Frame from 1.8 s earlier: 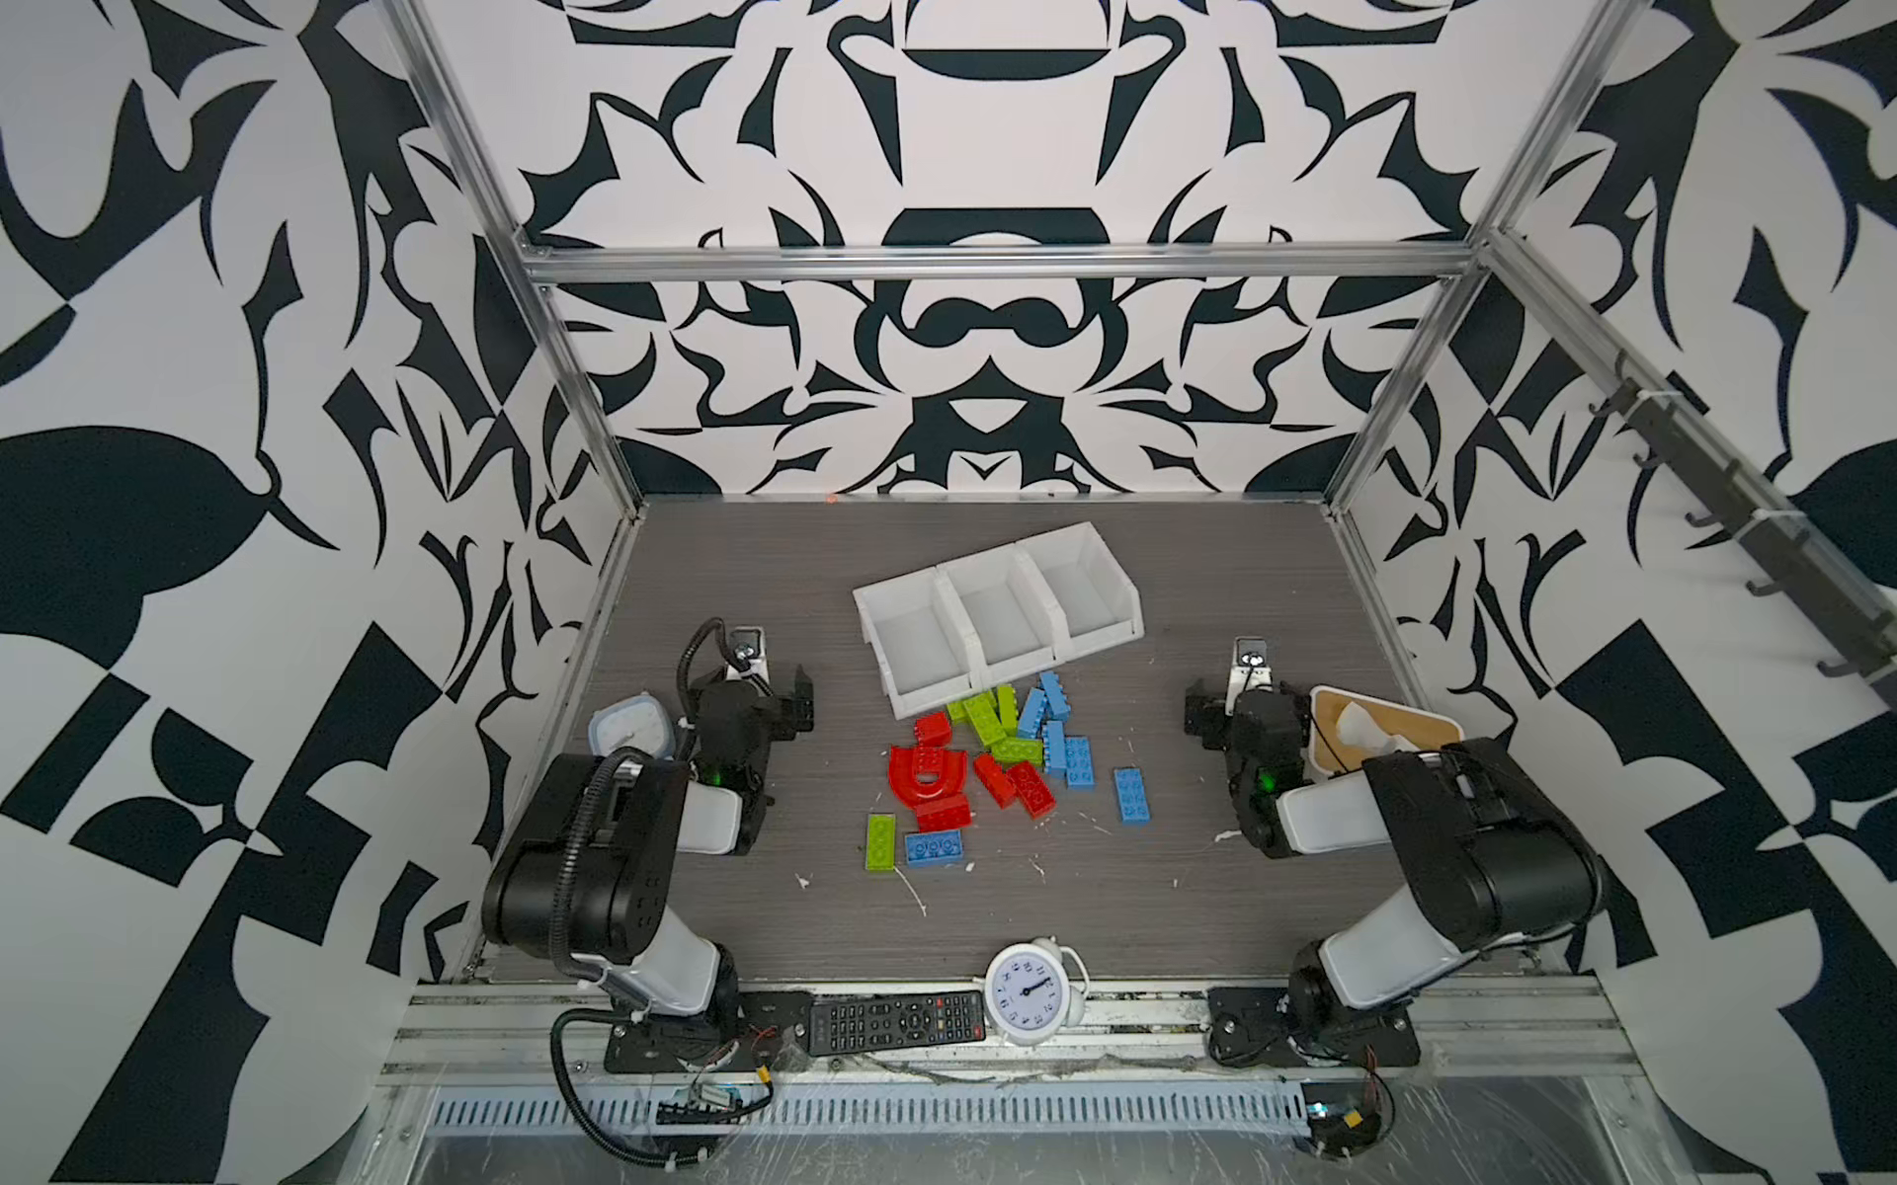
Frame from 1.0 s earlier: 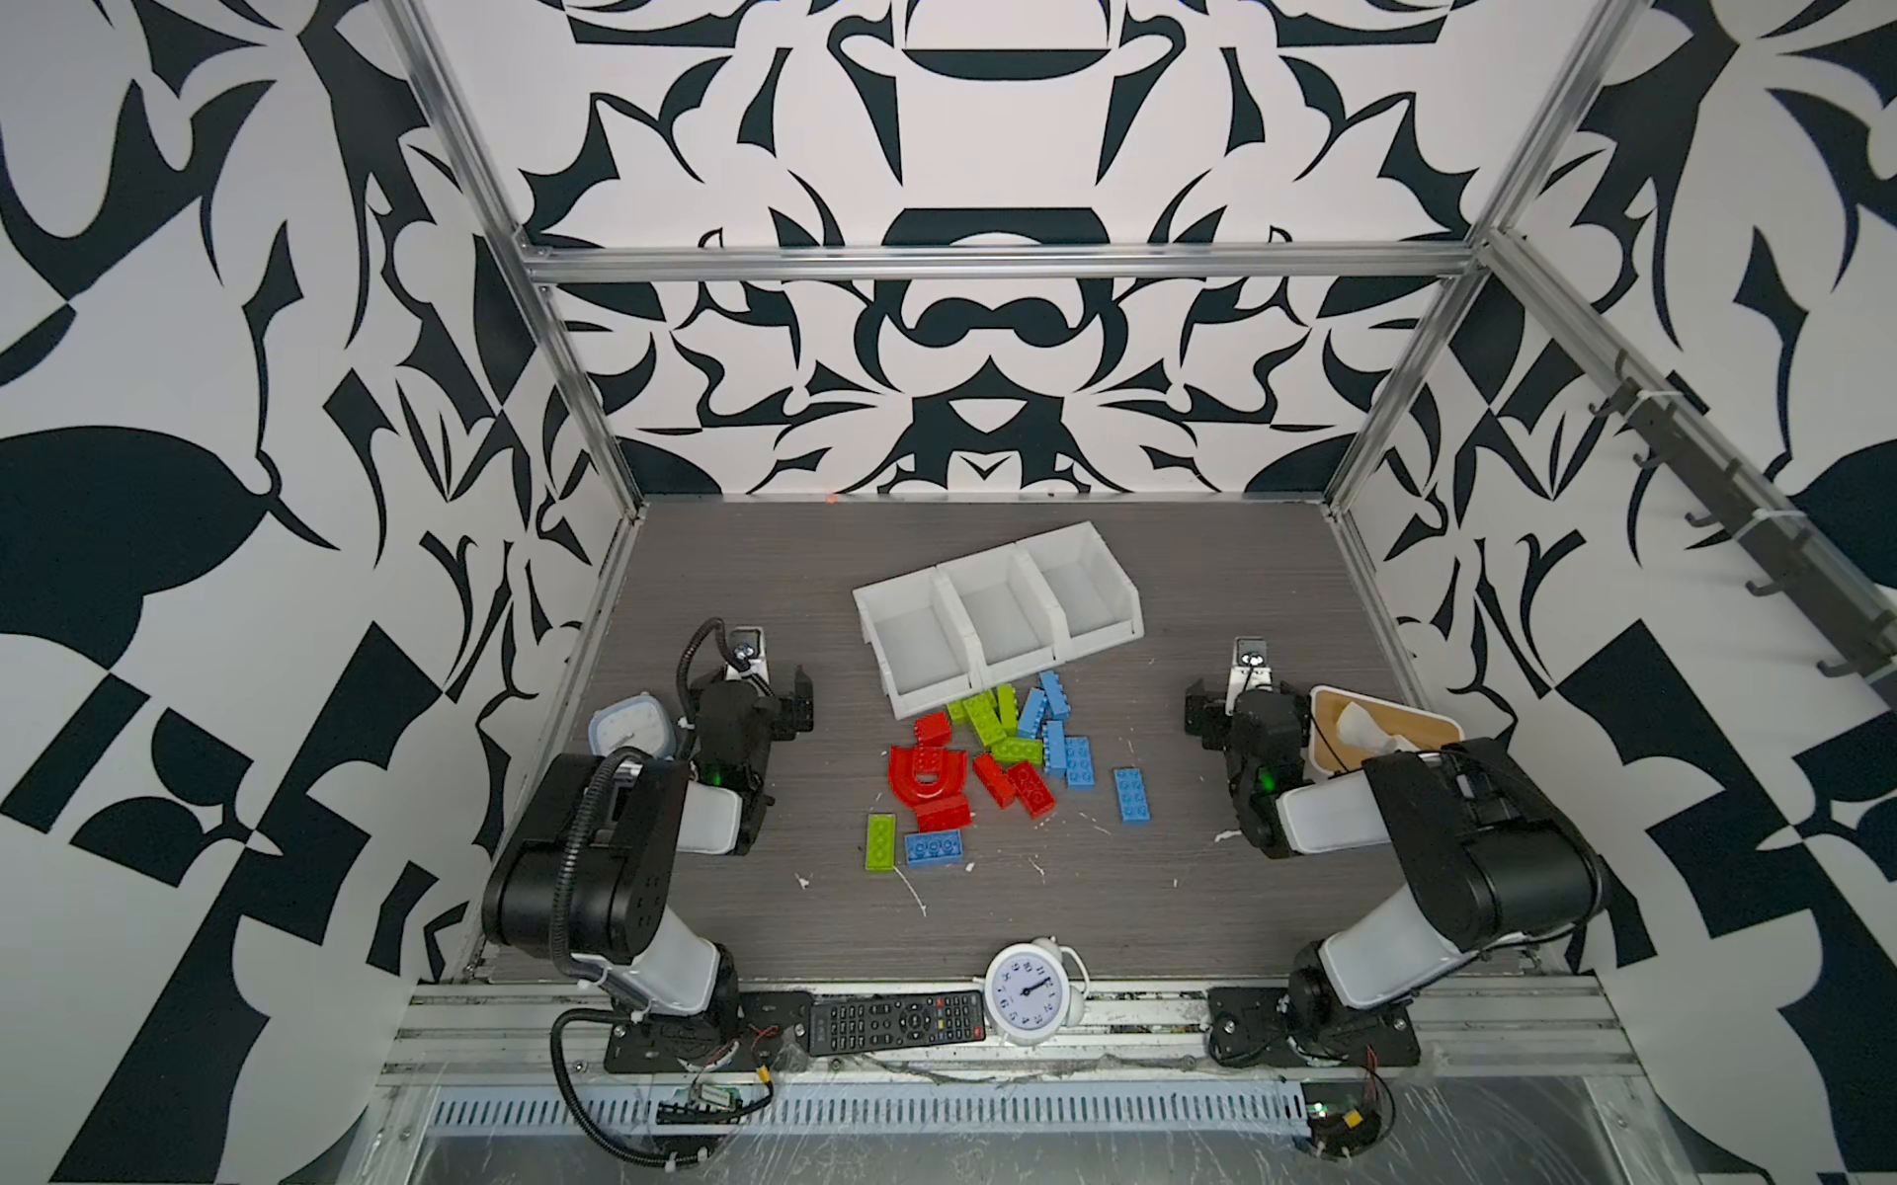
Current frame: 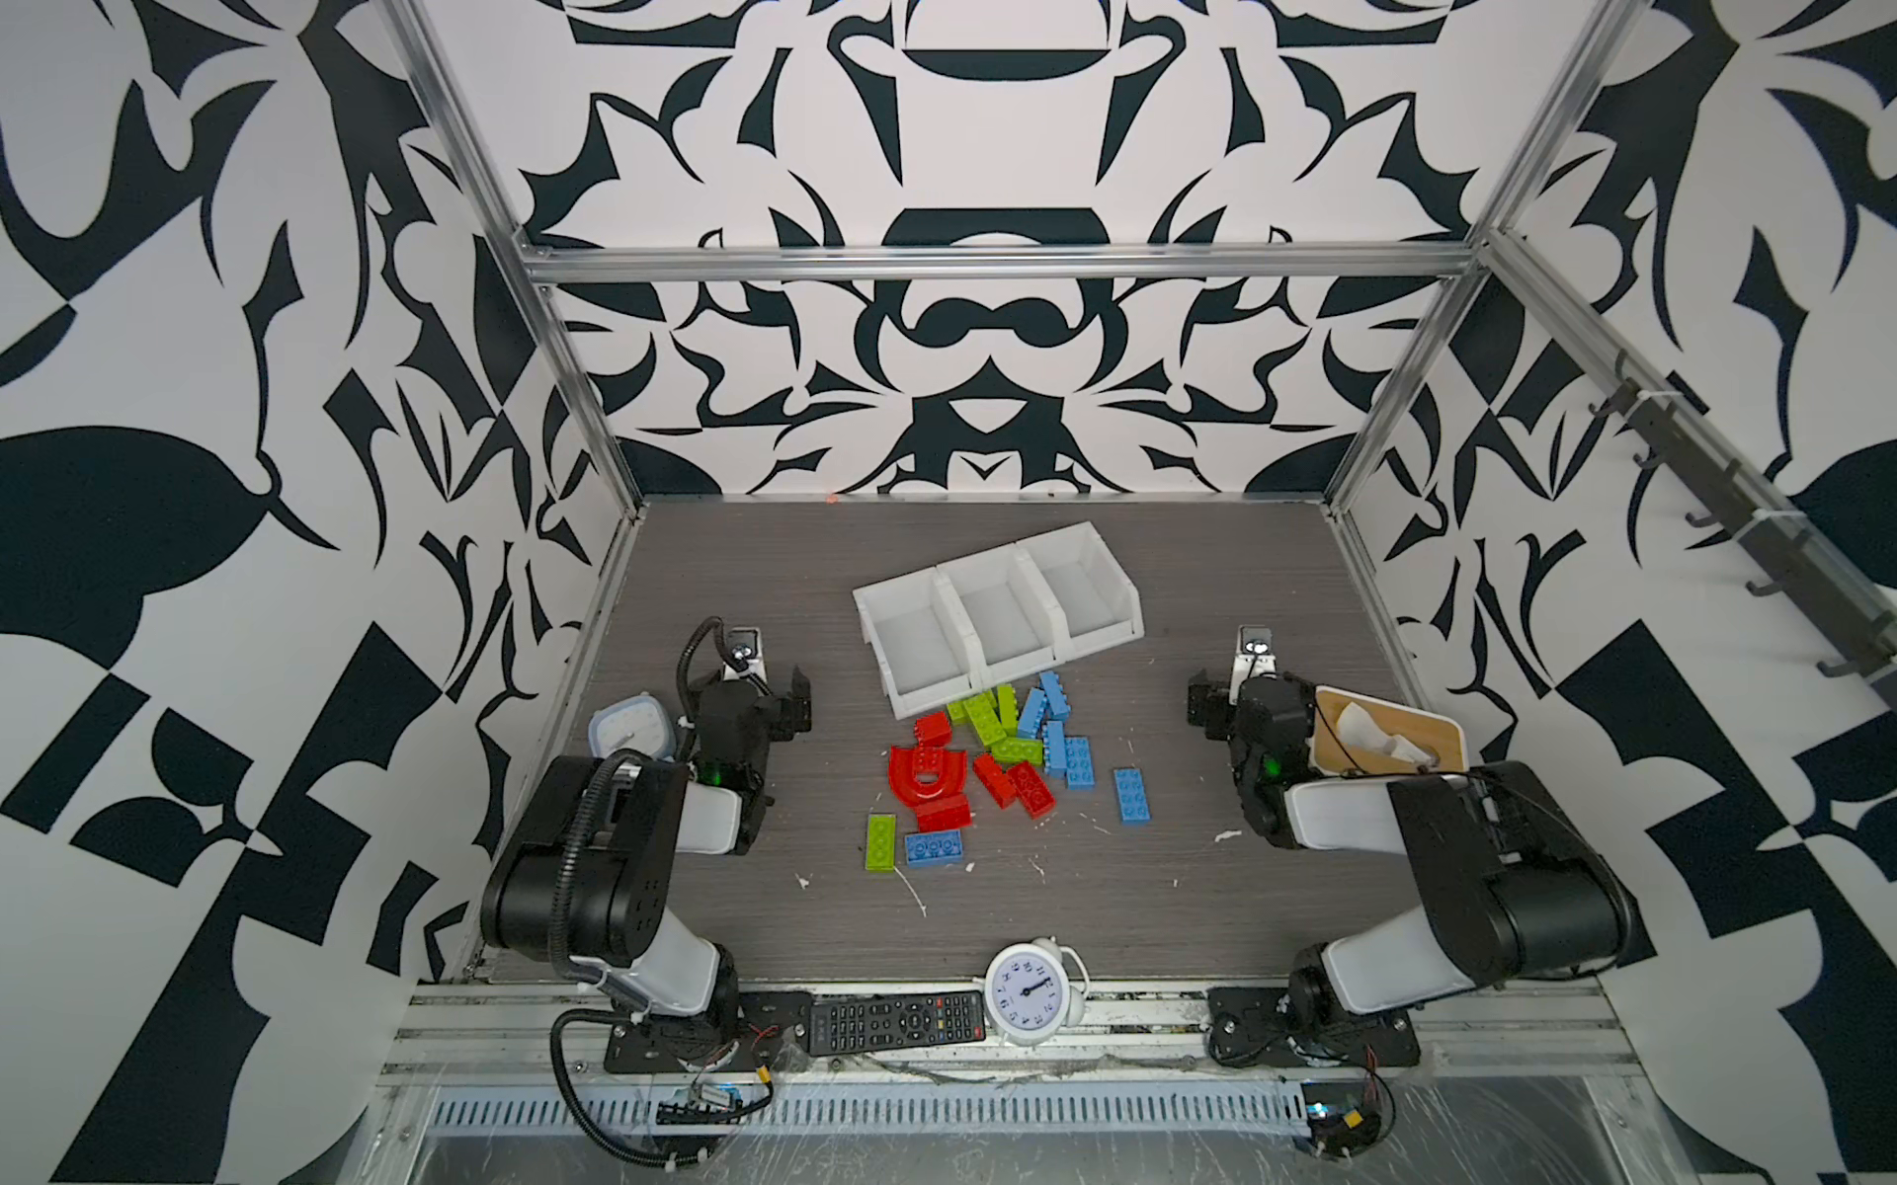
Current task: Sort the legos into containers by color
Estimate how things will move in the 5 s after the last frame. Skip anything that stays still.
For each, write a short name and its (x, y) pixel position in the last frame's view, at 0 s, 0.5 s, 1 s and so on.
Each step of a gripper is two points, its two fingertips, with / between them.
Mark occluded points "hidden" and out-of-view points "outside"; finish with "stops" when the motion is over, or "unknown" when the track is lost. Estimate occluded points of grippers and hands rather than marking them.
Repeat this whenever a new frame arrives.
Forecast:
blue lego brick: (1129, 794) (1129, 794) (1129, 794) (1129, 794) (1136, 794) hidden hidden (1097, 601) stops
robot's left gripper: (719, 671)/(794, 670) (779, 606)/(857, 611) (825, 666)/(897, 678) (823, 665)/(895, 676) (821, 665)/(893, 675) (820, 665)/(892, 675) (817, 666)/(890, 674) (816, 667)/(889, 675) (814, 665)/(887, 672) (786, 675)/(862, 676) (754, 683)/(827, 667)
robot's right gripper: (1206, 673)/(1283, 676) (1135, 670)/(1188, 665) (1125, 768)/(1163, 759) (1117, 787)/(1151, 777) (1121, 795)/(1145, 788) (1114, 720)/(1138, 713) (1094, 596)/(1115, 590) (1081, 588)/(1102, 581) (1076, 589)/(1109, 579) (1016, 687)/(1047, 661) (945, 833)/(963, 790)

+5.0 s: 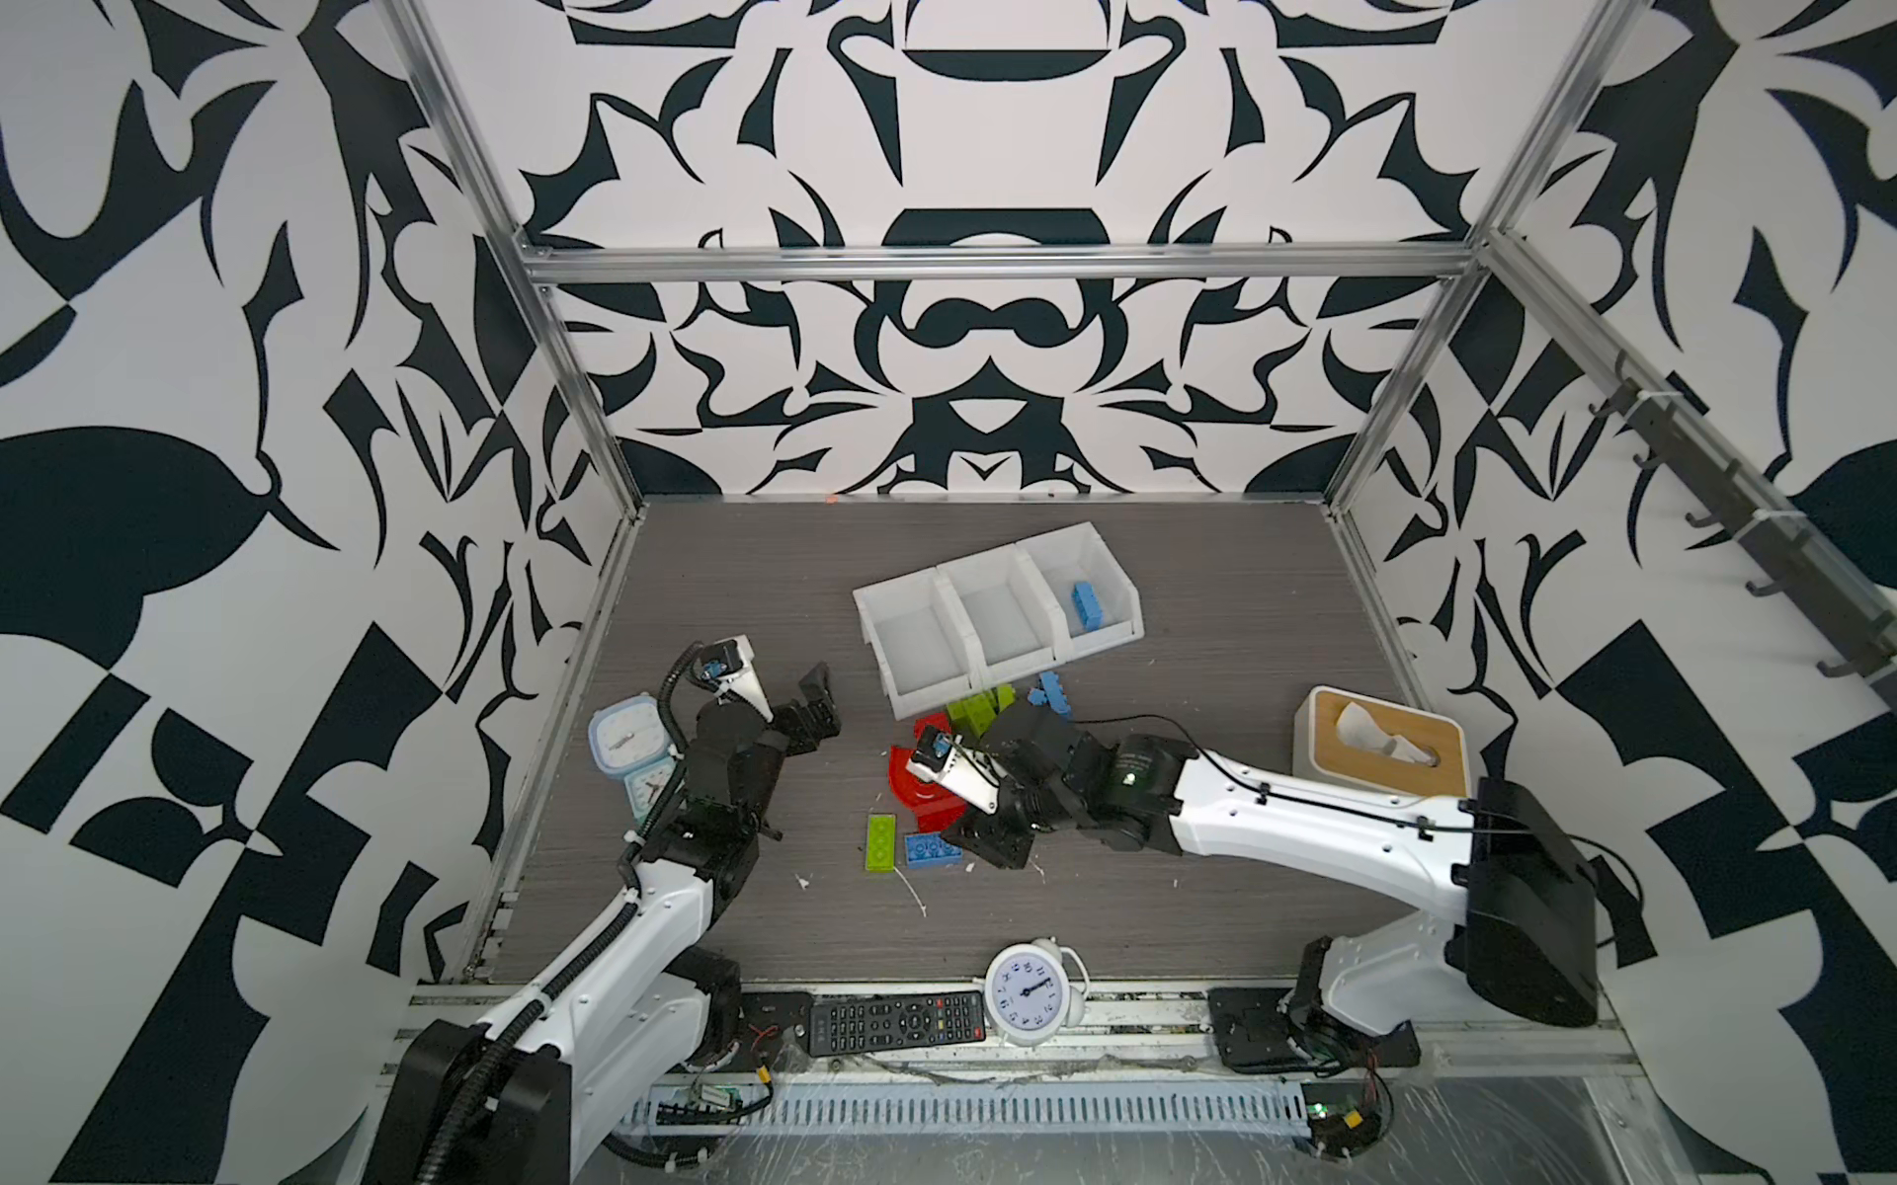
blue lego brick: (934, 847) hidden hidden hidden hidden (1005, 670) (1042, 609) (1076, 560) (1072, 568) stops
robot's right gripper: (945, 833)/(963, 790) (923, 856)/(937, 812) (917, 865)/(928, 824) (918, 870)/(927, 835) (922, 864)/(928, 839) (936, 789)/(948, 765) (1050, 595)/(1068, 583) (1073, 561)/(1090, 557) (1066, 563)/(1083, 560) (1074, 569)/(1105, 563) (1093, 684)/(1131, 675)

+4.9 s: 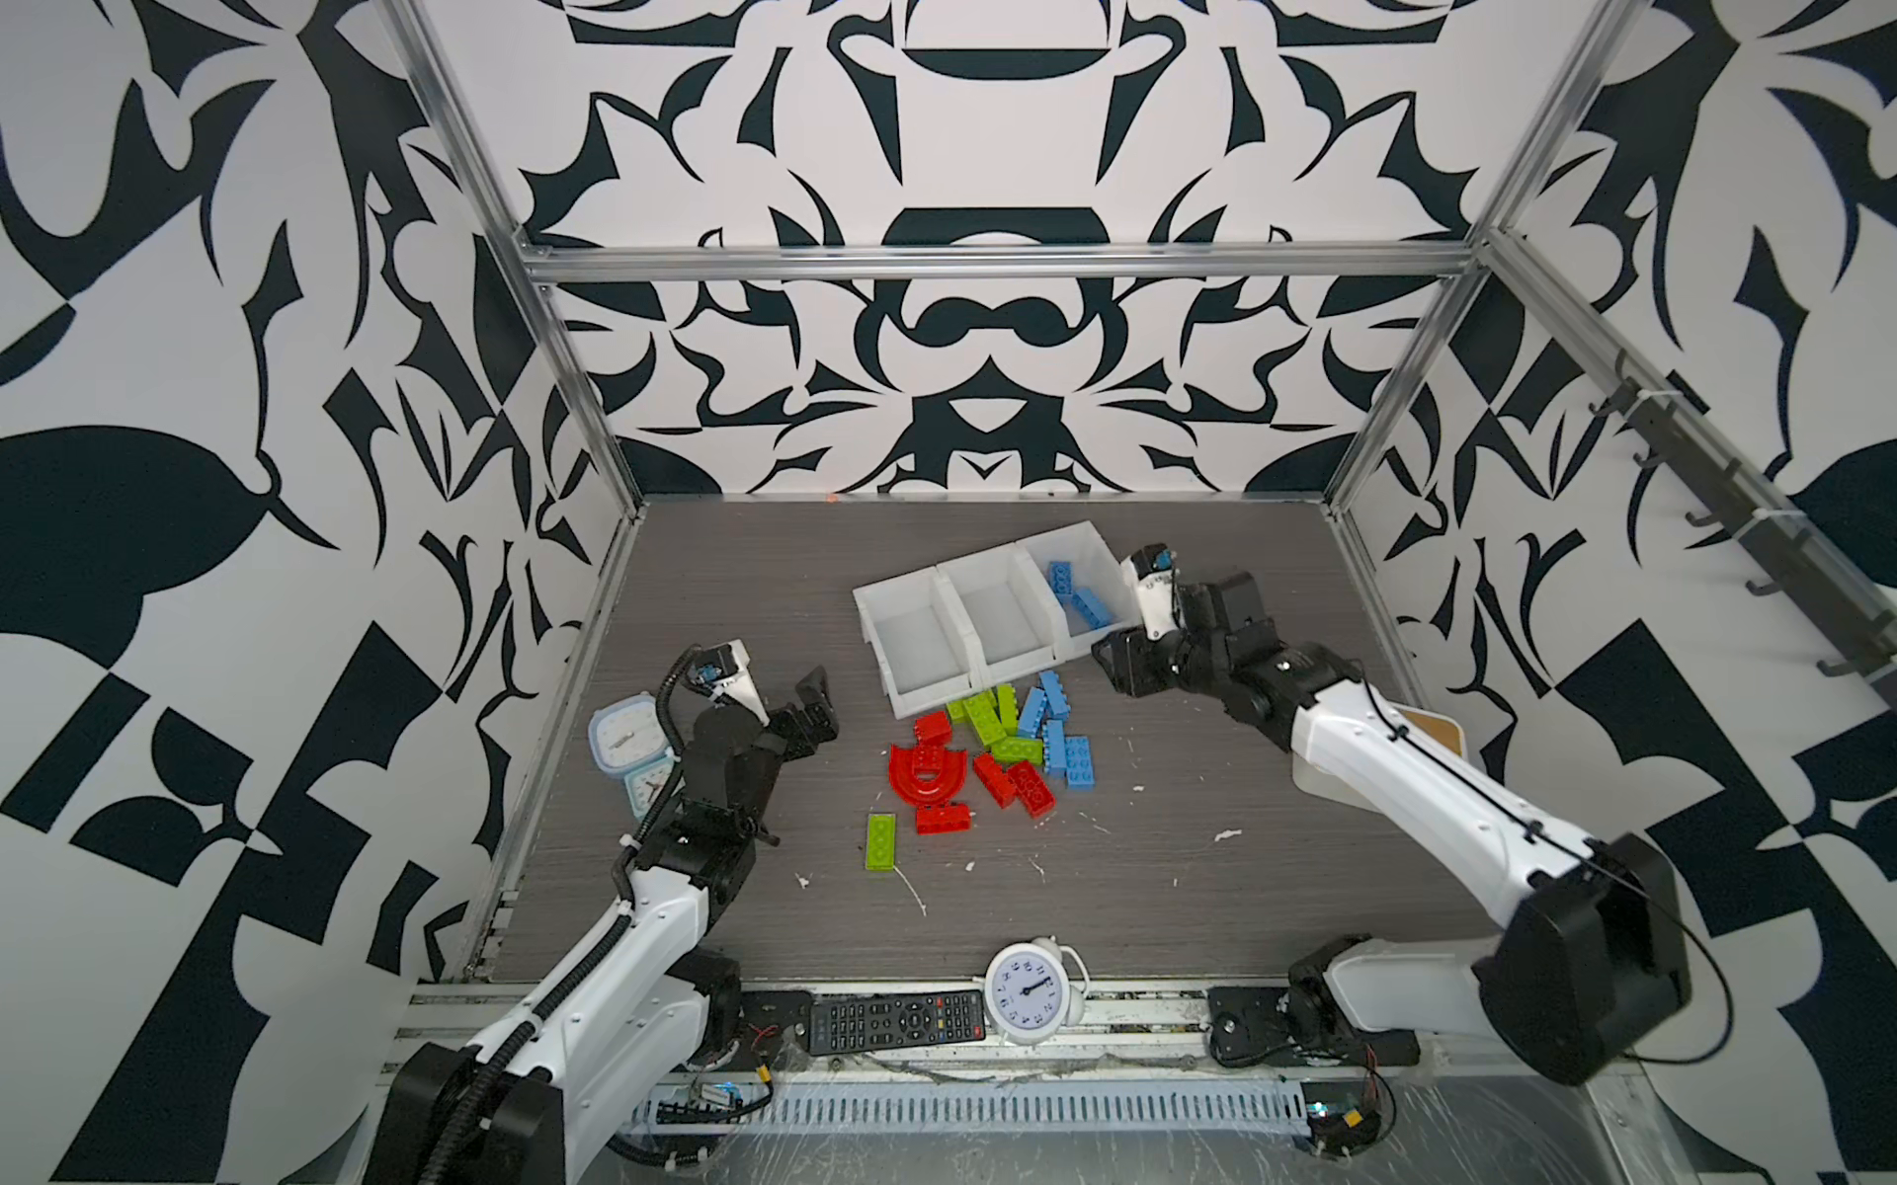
blue lego brick: (1079, 761) (1079, 761) (1079, 761) hidden hidden hidden (1120, 723) (1117, 639) (1102, 574) stops
robot's right gripper: (1096, 650)/(1133, 642) (1091, 750)/(1129, 744) (1072, 755)/(1107, 748) (1060, 768)/(1094, 758) (1069, 774)/(1101, 764) (1077, 774)/(1099, 767) (1114, 741)/(1137, 736) (1098, 649)/(1120, 645) (1093, 580)/(1112, 577) (1087, 577)/(1113, 574) (1100, 583)/(1135, 580)

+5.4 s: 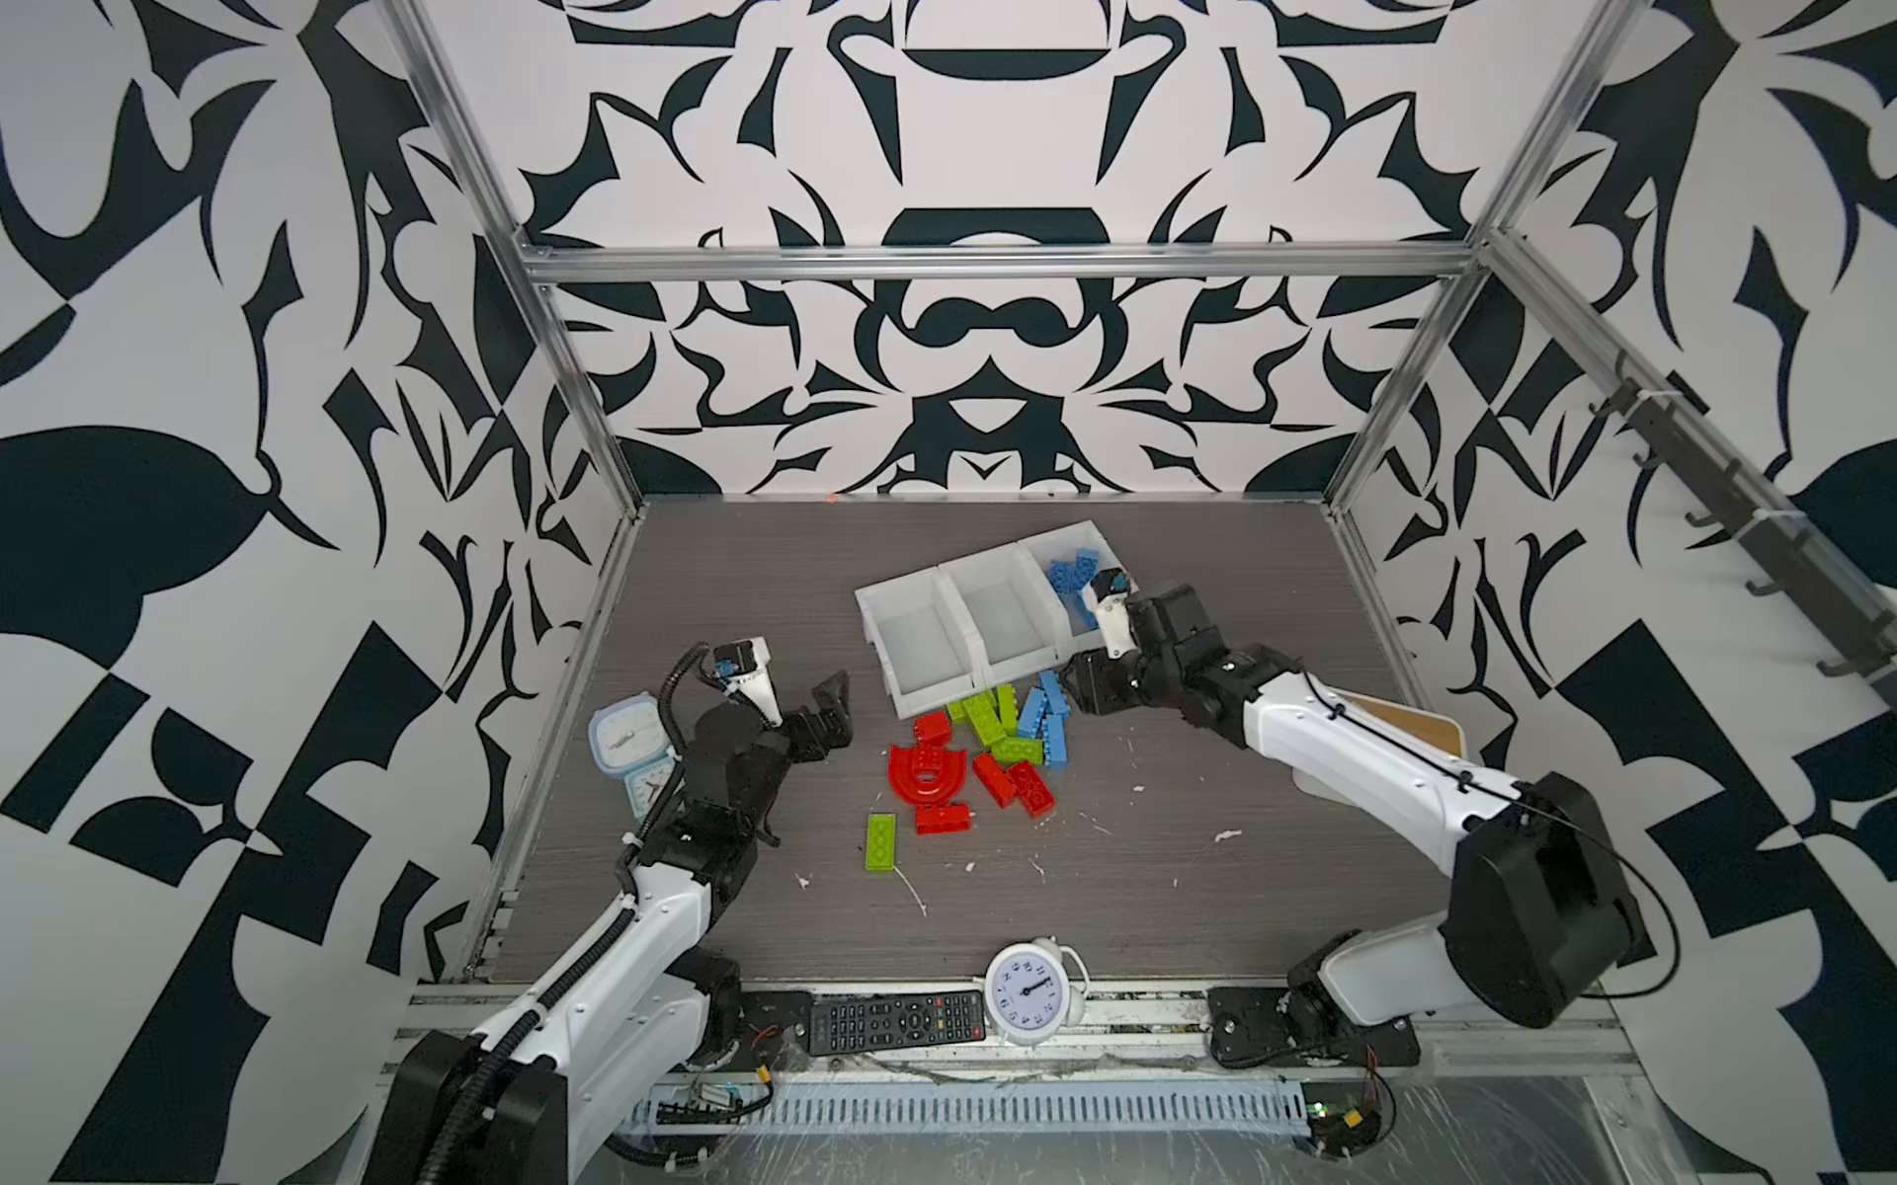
blue lego brick: (1055, 741) (1055, 743) (1055, 750) (1055, 747) hidden (1064, 744) (1065, 744) (1068, 742) (1078, 712) (1107, 587) hidden
robot's right gripper: (1064, 676)/(1101, 668) (1057, 707)/(1094, 701) (1043, 728)/(1079, 720) (1041, 735)/(1068, 729) (1048, 739)/(1069, 734) (1056, 743)/(1085, 736) (1062, 737)/(1094, 728) (1064, 750)/(1086, 744) (1069, 732)/(1085, 727) (1100, 582)/(1115, 578) (1063, 564)/(1076, 560)

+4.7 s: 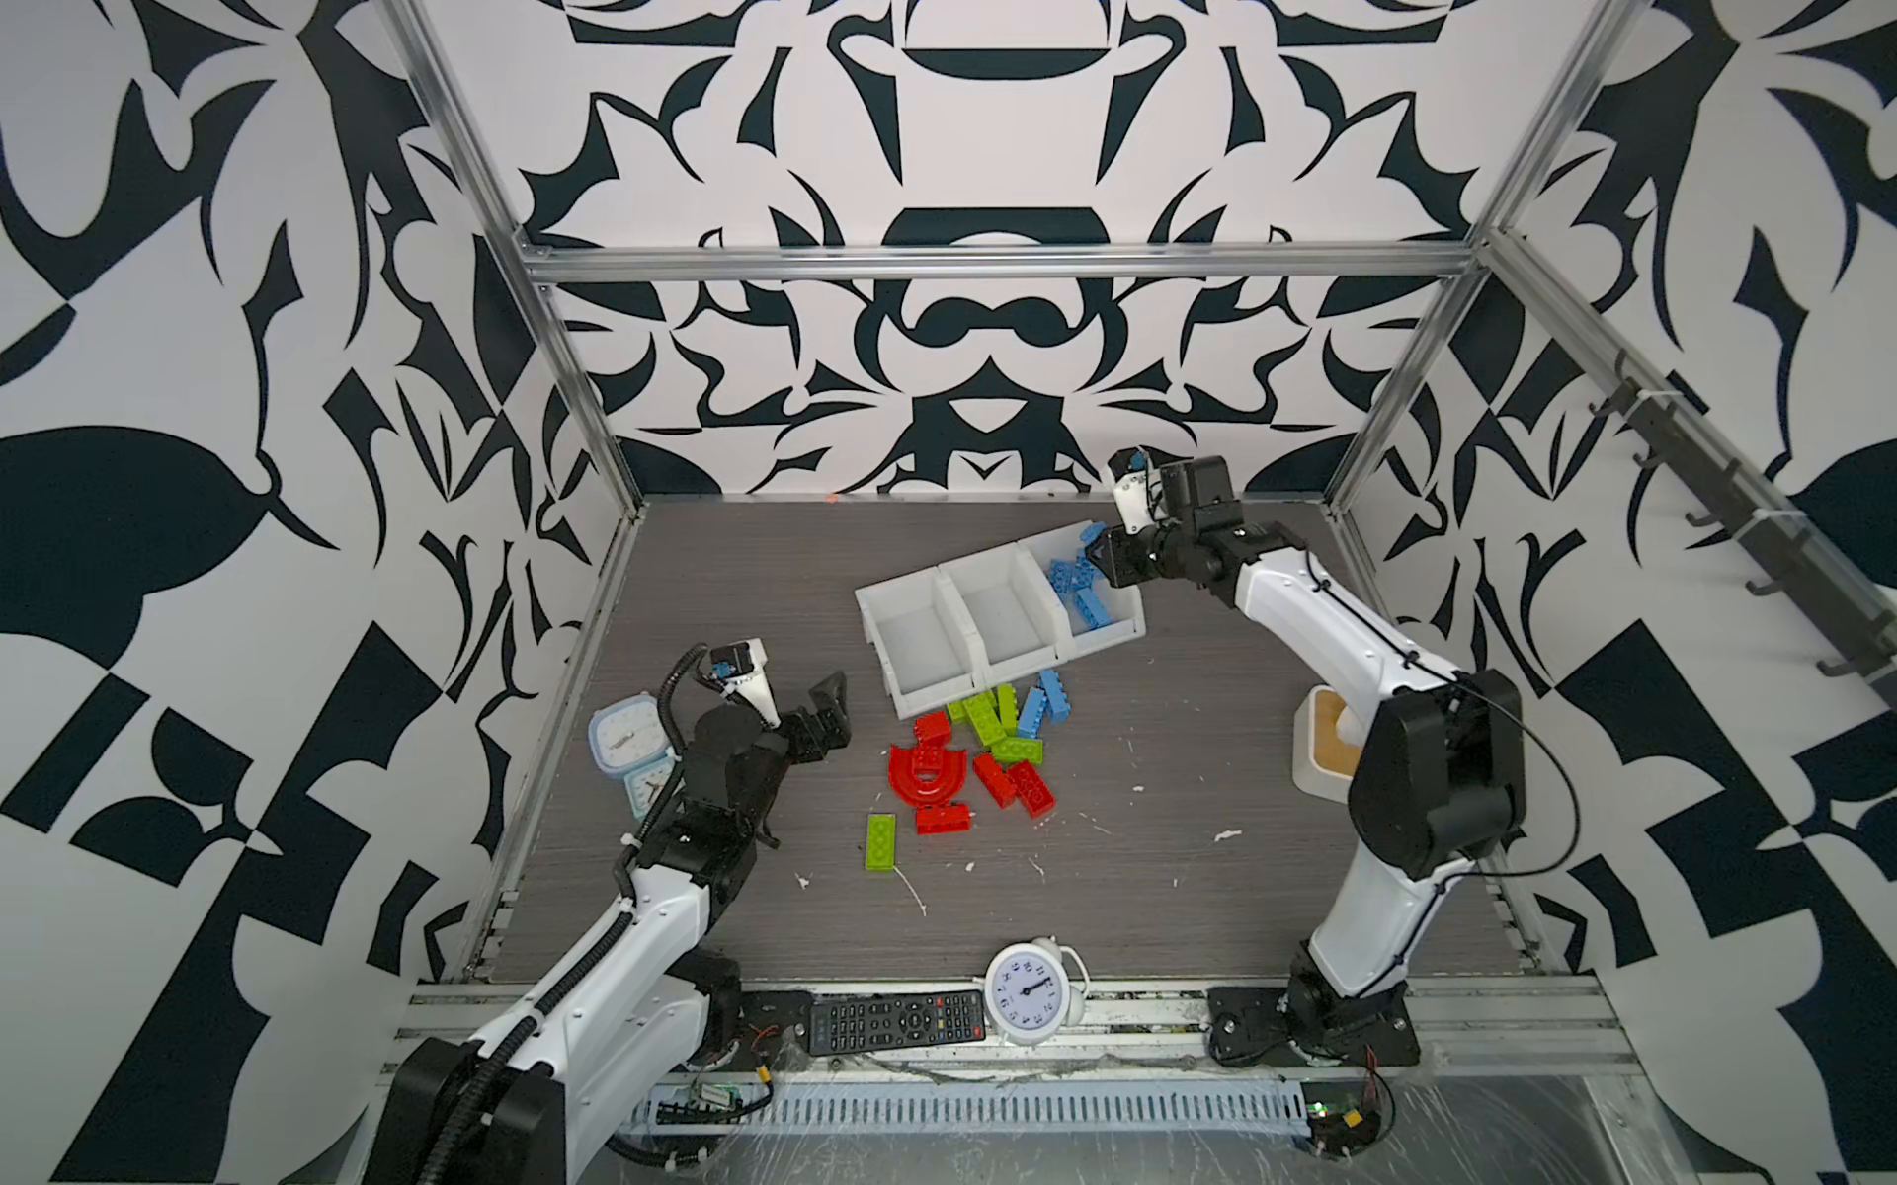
blue lego brick: (1097, 545) hidden hidden hidden hidden hidden hidden hidden hidden (1103, 604) (1103, 604)
robot's right gripper: (1086, 554)/(1100, 550) (1060, 575)/(1073, 571) (1065, 561)/(1095, 554) (1059, 684)/(1091, 677) (1051, 695)/(1081, 687) (1047, 694)/(1074, 686) (1058, 694)/(1084, 685) (1058, 688)/(1087, 675) (1051, 707)/(1077, 693) (1061, 703)/(1074, 696) (1096, 746)/(1111, 740)

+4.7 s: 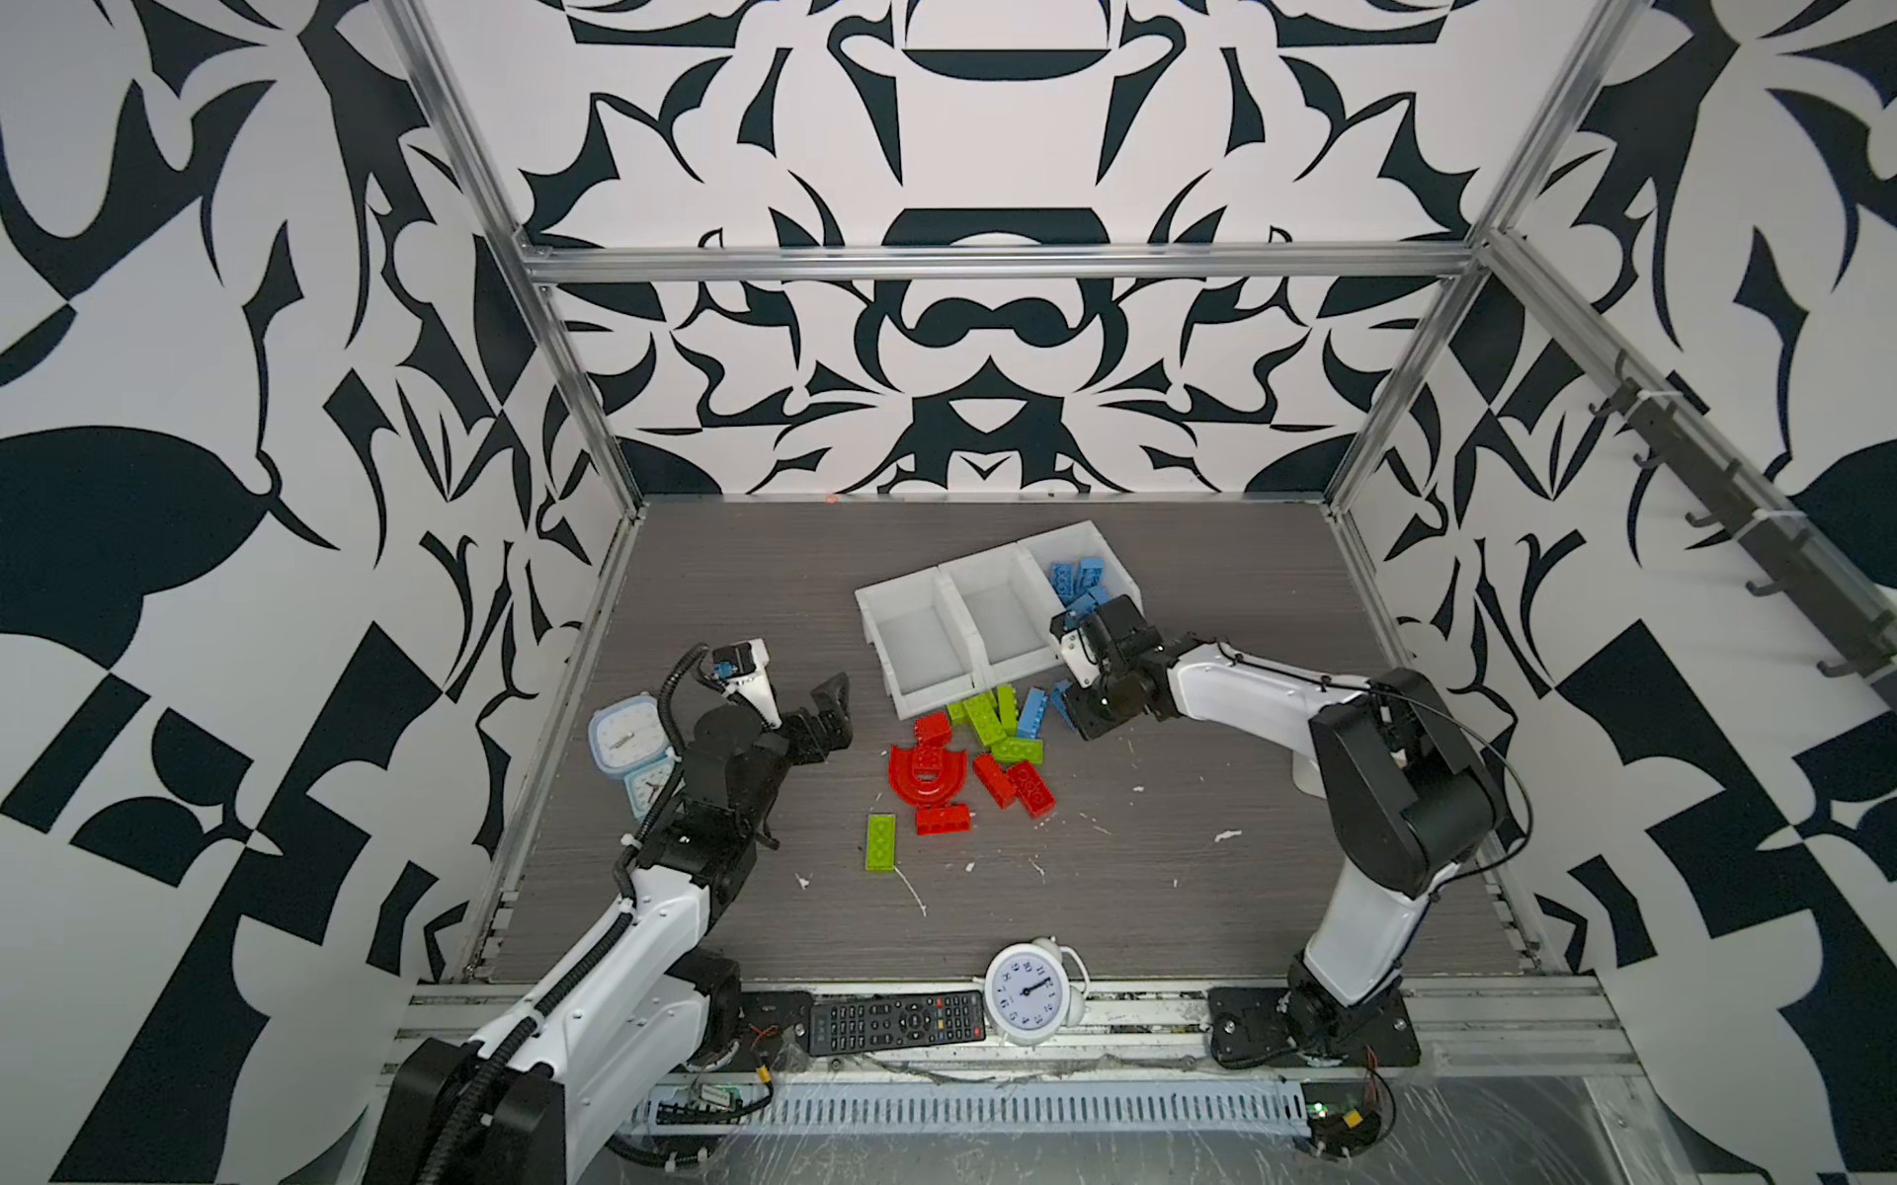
robot's right gripper: (1072, 716)/(1085, 709) (1106, 729)/(1121, 724) (1110, 589)/(1125, 585) (1090, 573)/(1104, 570) (1080, 586)/(1110, 579) (1077, 623)/(1111, 621) (1034, 704)/(1069, 700) (1024, 705)/(1059, 701) (1019, 709)/(1051, 704) (1052, 706)/(1087, 701) (1052, 716)/(1088, 709)

